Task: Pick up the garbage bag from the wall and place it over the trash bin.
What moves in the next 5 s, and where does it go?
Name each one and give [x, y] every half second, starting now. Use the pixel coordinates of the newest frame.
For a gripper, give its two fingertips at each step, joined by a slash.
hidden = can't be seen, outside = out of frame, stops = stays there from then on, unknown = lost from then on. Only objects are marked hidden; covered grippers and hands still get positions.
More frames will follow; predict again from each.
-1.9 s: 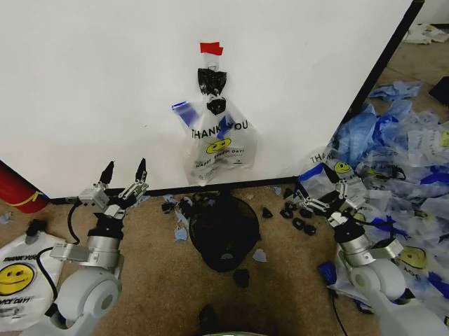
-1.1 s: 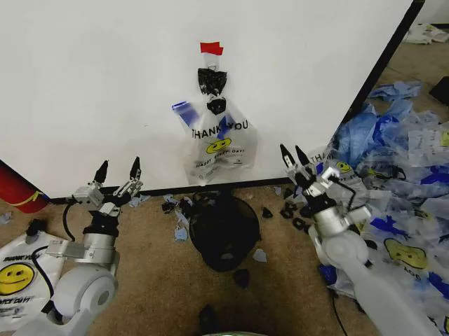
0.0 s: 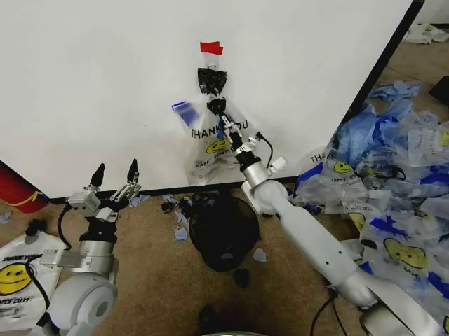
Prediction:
robot's left gripper: [102, 165]/[132, 161] [102, 165]/[131, 161] [103, 168]/[132, 163] [108, 173]/[137, 168] [110, 175]/[139, 171] [111, 175]/[141, 171] [112, 176]/[141, 173] [112, 177]/[142, 174] [113, 178]/[143, 174] [114, 179]/[144, 176] [118, 181]/[147, 178]
robot's right gripper: [221, 119]/[219, 107] [218, 113]/[215, 101] [221, 109]/[217, 98] [217, 105]/[214, 99] [217, 103]/[216, 102] [218, 107]/[218, 107] [219, 115]/[219, 115] [218, 123]/[218, 123] [219, 129]/[219, 129] [225, 144]/[225, 144] [225, 161]/[225, 161]

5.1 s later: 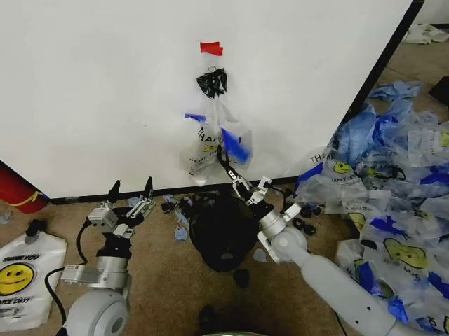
translucent plastic bag with blue handles: [216, 142] [219, 144] [218, 145] [219, 147] [220, 150] [221, 152] [222, 154] [223, 157] [221, 151] [220, 148] [220, 147]
robot's left gripper: [118, 181]/[148, 178] [117, 181]/[147, 178] [116, 181]/[146, 178] [117, 181]/[147, 178] [118, 181]/[148, 178] [118, 180]/[148, 177] [118, 181]/[148, 178] [119, 181]/[149, 178] [122, 180]/[152, 178] [151, 165]/[180, 169] [184, 148]/[210, 161]
robot's right gripper: [226, 163]/[226, 163] [226, 182]/[226, 182] [237, 195]/[237, 195] [242, 211]/[242, 211] [247, 220]/[247, 220] [248, 232]/[248, 232] [251, 242]/[251, 242] [254, 249]/[254, 249] [243, 220]/[243, 220] [235, 200]/[235, 200] [239, 208]/[239, 208]

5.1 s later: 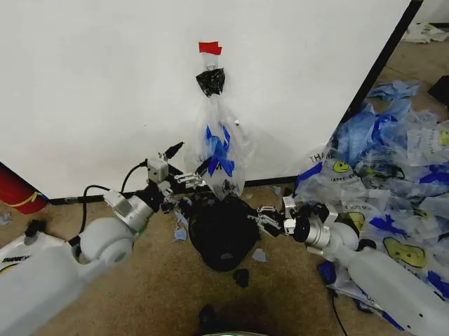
robot's left gripper: [182, 144]/[209, 157] [199, 137]/[225, 156] [199, 143]/[222, 166] [215, 135]/[236, 162] [220, 149]/[237, 175] [213, 149]/[228, 173] [211, 149]/[223, 170] [219, 158]/[226, 174] [212, 157]/[220, 173] [213, 164]/[217, 173] [215, 171]/[215, 171]
robot's right gripper: [239, 210]/[239, 210] [243, 216]/[243, 216] [239, 219]/[239, 219] [238, 220]/[238, 220] stops

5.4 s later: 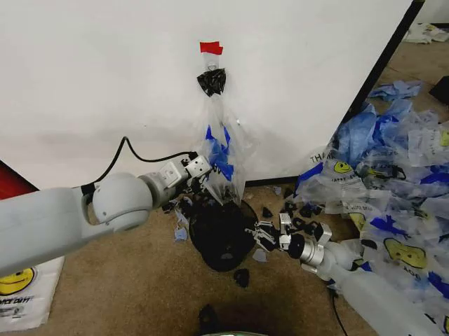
translucent plastic bag with blue handles: [222, 150] [220, 150] [218, 149] [216, 149] stops
robot's left gripper: [213, 167]/[213, 167] [207, 159]/[207, 159] [206, 163]/[206, 163] [198, 150]/[198, 150] [198, 146]/[198, 146] [198, 142]/[198, 142] [191, 144]/[191, 144] [190, 148]/[190, 148] [191, 155]/[192, 155] stops
robot's right gripper: [238, 222]/[238, 222] [239, 219]/[239, 219] [236, 218]/[236, 218] [239, 217]/[239, 217] [248, 215]/[248, 218] [282, 174]/[275, 186] [245, 139]/[235, 161] [217, 154]/[208, 175] [213, 154]/[202, 171] [211, 153]/[204, 160] [214, 154]/[214, 154]

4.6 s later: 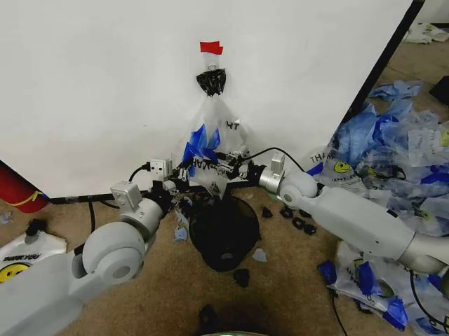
translucent plastic bag with blue handles: [215, 148] [214, 148] [214, 148] [219, 149] [227, 151] [226, 155] [222, 152] [223, 155] [223, 158] [221, 161] [225, 158]
robot's left gripper: [191, 159]/[192, 159] [191, 158]/[191, 158] [189, 156]/[189, 156] [185, 153]/[185, 153] [188, 167]/[188, 167] [189, 180]/[189, 180] [185, 171]/[185, 171] [191, 176]/[191, 176] [193, 178]/[193, 178] [191, 188]/[191, 188] [184, 182]/[184, 182]
robot's right gripper: [211, 153]/[206, 158] [215, 153]/[215, 153] [222, 142]/[222, 142] [247, 138]/[247, 138] [280, 153]/[280, 153] [270, 163]/[270, 163] [262, 162]/[262, 162] [259, 171]/[259, 171] [258, 173]/[258, 173] [256, 179]/[256, 180] [264, 169]/[264, 169]

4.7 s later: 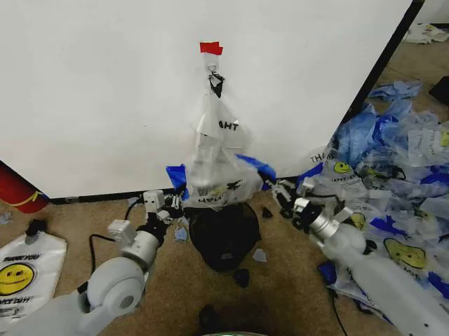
translucent plastic bag with blue handles: [220, 162] [228, 155] [234, 140] [231, 138] [224, 152] [222, 162] [224, 159] [225, 157] [225, 158] [220, 166] [217, 175]
robot's left gripper: [190, 190]/[190, 190] [187, 176]/[187, 176] [182, 149]/[182, 149] [163, 145]/[163, 145] [161, 146]/[162, 146] [174, 157]/[174, 157] [171, 177]/[171, 177] [159, 161]/[160, 161] [156, 159]/[156, 159] [152, 137]/[152, 137] [140, 166]/[140, 166]
robot's right gripper: [255, 180]/[255, 180] [275, 155]/[275, 155] [296, 121]/[296, 122] [302, 113]/[302, 113] [300, 114]/[300, 114] [285, 136]/[284, 136] [272, 160]/[272, 160] [274, 154]/[274, 154] [279, 144]/[279, 144] [285, 141]/[285, 141] [274, 155]/[274, 155]

